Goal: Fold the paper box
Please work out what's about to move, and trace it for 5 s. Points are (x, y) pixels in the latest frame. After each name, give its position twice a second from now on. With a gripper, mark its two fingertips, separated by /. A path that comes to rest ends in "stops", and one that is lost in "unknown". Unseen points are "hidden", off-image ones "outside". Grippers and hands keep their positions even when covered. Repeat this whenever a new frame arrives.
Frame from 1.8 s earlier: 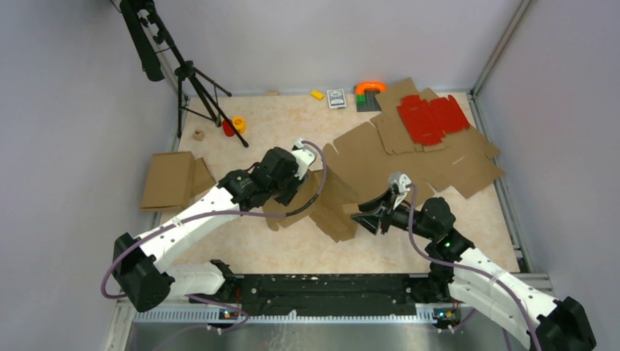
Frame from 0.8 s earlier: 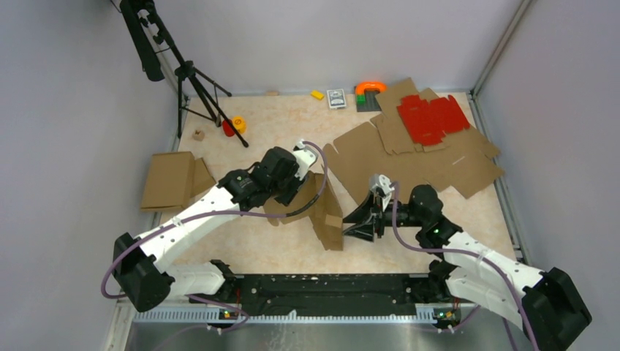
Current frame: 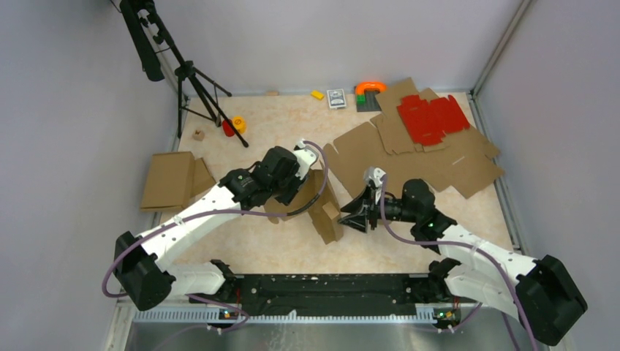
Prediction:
brown cardboard box blank: (308, 201) (308, 198) (315, 192) (318, 191) (317, 193) (317, 195) (316, 197) (316, 196) (314, 194) (313, 191) (313, 189)
robot's left gripper: (287, 187)/(294, 193) (290, 188)/(297, 194) (292, 191)/(298, 197) (291, 192)/(299, 199) (286, 188)/(302, 199) (269, 184)/(294, 198) (256, 183)/(282, 190) (274, 222)/(291, 224) (292, 235)/(304, 233) (305, 234)/(312, 231) (312, 226)/(314, 225)
robot's right gripper: (338, 219)/(340, 209) (336, 217)/(341, 202) (337, 210)/(342, 197) (340, 204)/(344, 196) (342, 205)/(345, 199) (343, 206)/(346, 201) (344, 206)/(346, 201) (344, 205)/(347, 200) (344, 205)/(348, 201) (340, 206)/(345, 202) (338, 205)/(343, 202)

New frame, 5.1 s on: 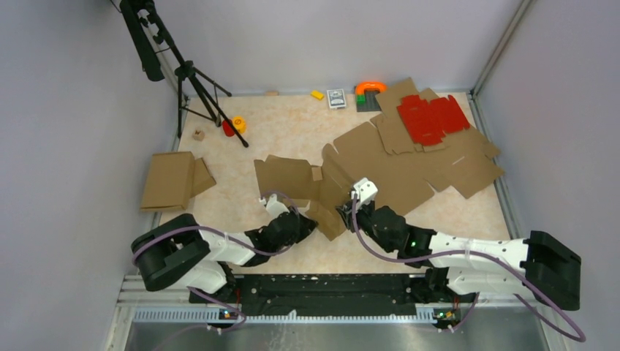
robot's left gripper: (314, 223)/(316, 221) (318, 220)/(319, 219) (326, 214)/(328, 213) (334, 213)/(338, 211) (334, 214)/(339, 212) (334, 213)/(340, 211) (327, 216)/(330, 215) (304, 218)/(311, 214) (261, 199)/(276, 193) (244, 184)/(244, 184) (262, 154)/(262, 154)

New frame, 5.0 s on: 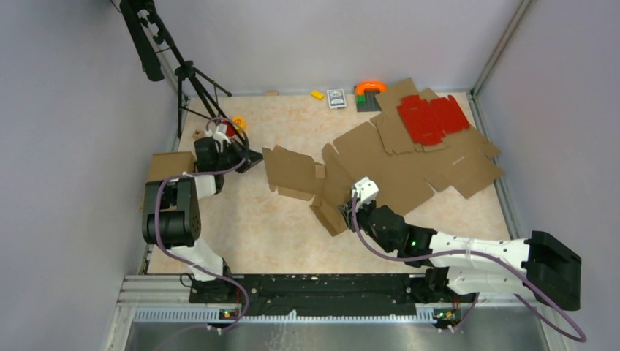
brown cardboard box blank: (314, 183) (310, 187) (307, 190) (306, 189) (296, 196) (282, 199) (268, 192) (255, 182) (244, 171) (240, 163) (239, 157)
robot's left gripper: (265, 155)/(265, 155) (283, 173)/(283, 173) (280, 188)/(280, 188) (283, 192)/(283, 192) (279, 201)/(279, 201) (265, 210)/(265, 210) (230, 199)/(231, 198) (195, 206)/(198, 202) (155, 200)/(159, 194) (227, 200)/(227, 200) (245, 206)/(245, 206)
robot's right gripper: (340, 205)/(345, 202) (339, 205)/(343, 201) (336, 202)/(340, 198) (336, 201)/(340, 197) (328, 199)/(331, 194) (309, 198)/(311, 193) (295, 188)/(298, 183) (279, 177)/(281, 172) (271, 168)/(274, 164) (270, 166)/(273, 161) (269, 159)/(273, 155)

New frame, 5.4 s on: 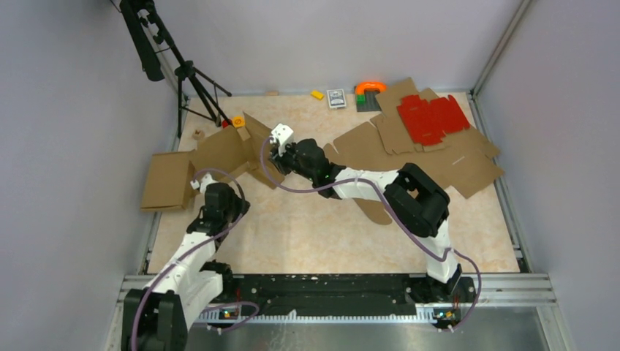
brown cardboard box blank: (237, 152) (238, 151) (239, 153) (240, 154) (240, 155) (240, 155) (240, 155) (240, 155) (242, 152) (252, 154) (260, 157)
robot's left gripper: (247, 202)/(247, 202) (230, 191)/(247, 180) (198, 181)/(217, 167) (191, 168)/(210, 157) (196, 164)/(215, 156) (211, 154)/(217, 153) (184, 165)/(204, 155) (179, 158)/(200, 148) (198, 144)/(203, 142) (222, 145)/(222, 145) (231, 165)/(231, 165)

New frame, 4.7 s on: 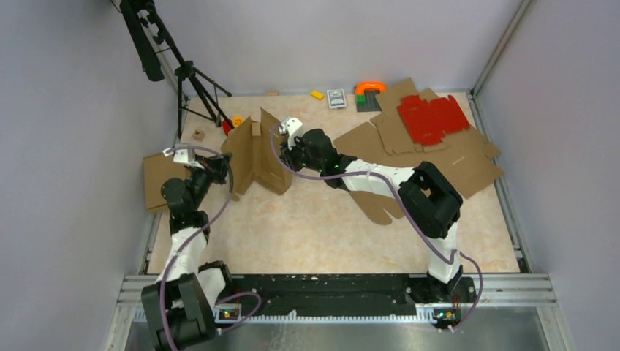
brown cardboard box blank: (258, 155) (262, 158) (268, 158) (273, 159) (274, 159) (274, 157) (280, 155) (283, 154) (287, 156) (291, 162) (291, 166)
robot's left gripper: (229, 152)/(229, 152) (238, 174)/(238, 174) (249, 184)/(249, 184) (257, 179)/(257, 179) (256, 182)/(262, 181) (267, 180)/(267, 180) (274, 176)/(274, 176) (279, 173)/(279, 173) (281, 175)/(282, 174) stops
robot's right gripper: (278, 159)/(282, 156) (283, 160)/(287, 157) (286, 163)/(289, 159) (289, 164)/(292, 160) (293, 164)/(297, 161) (294, 163)/(298, 160) (297, 163)/(301, 160) (300, 161)/(304, 158) (301, 164)/(305, 161) (304, 172)/(308, 169) (300, 171)/(304, 170)

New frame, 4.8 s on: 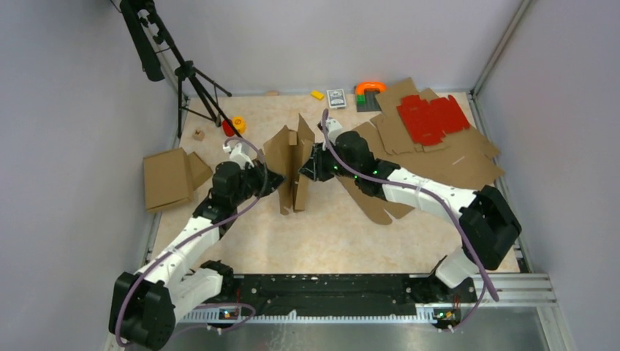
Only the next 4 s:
brown cardboard box blank: (291, 165) (293, 169) (292, 173) (290, 175) (294, 174) (295, 171) (302, 161) (309, 151) (314, 148)
robot's left gripper: (285, 177)/(285, 177) (285, 175)/(285, 175) (281, 184)/(282, 184) (285, 188)/(285, 188) (283, 188)/(290, 188) (277, 188)/(280, 188) (281, 186)/(281, 186) stops
robot's right gripper: (299, 171)/(302, 170) (306, 176)/(310, 174) (307, 177)/(309, 174) (306, 182)/(308, 180) (310, 183)/(312, 181) (310, 186)/(315, 181) (321, 198)/(332, 187) (345, 169)/(362, 161) (356, 137)/(371, 134)

